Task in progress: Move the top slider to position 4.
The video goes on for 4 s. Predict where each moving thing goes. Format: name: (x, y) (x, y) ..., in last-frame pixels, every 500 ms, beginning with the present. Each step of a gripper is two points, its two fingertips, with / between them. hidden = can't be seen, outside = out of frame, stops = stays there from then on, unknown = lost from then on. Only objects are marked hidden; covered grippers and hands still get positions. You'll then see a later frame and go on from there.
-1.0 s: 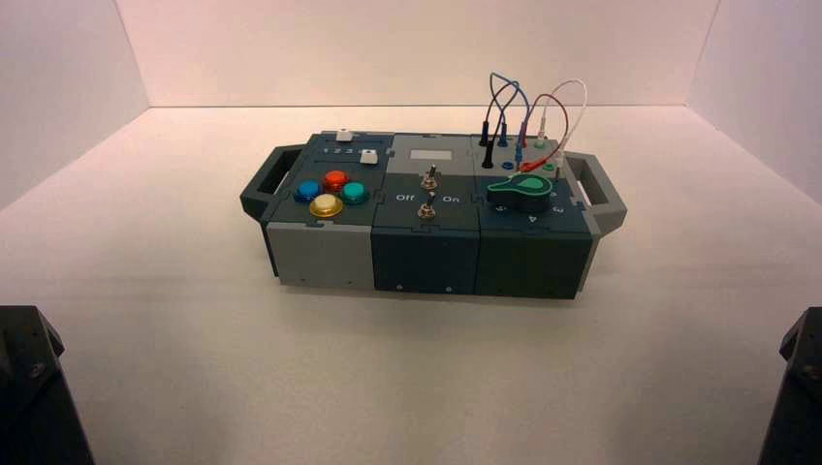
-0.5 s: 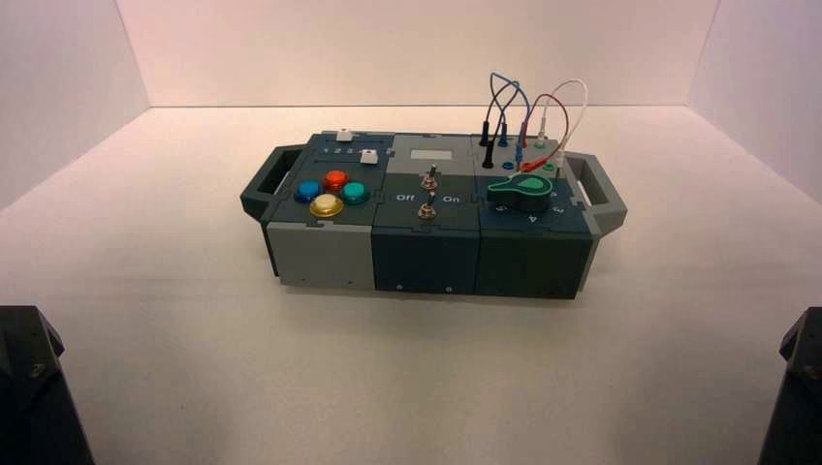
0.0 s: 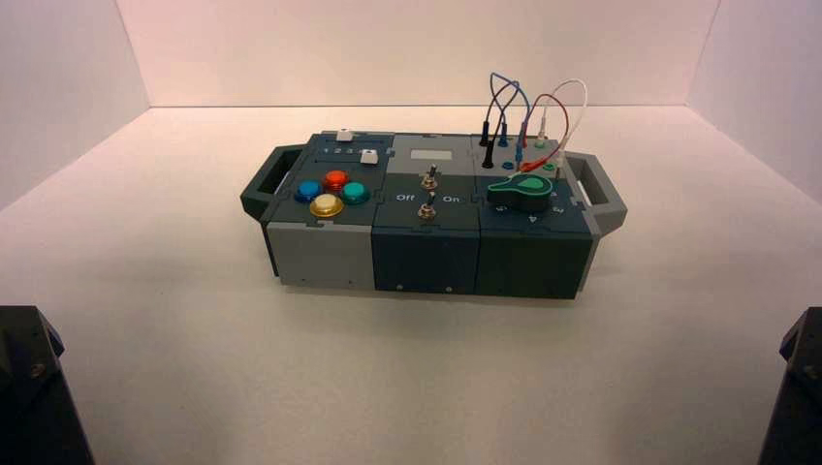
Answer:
white slider knob: (344, 135) (344, 135) (344, 135) (344, 135) (347, 135) (354, 135) (360, 135) stops
robot's left gripper: outside outside (249, 31)/(249, 31) (323, 96)/(323, 96) (338, 125)/(338, 125) (348, 125)/(348, 125) (357, 126)/(357, 126) (362, 127)/(362, 127) (340, 107)/(340, 107)
robot's right gripper: outside outside (561, 3)/(561, 3) (551, 16)/(551, 16) (550, 21)/(550, 21) stops

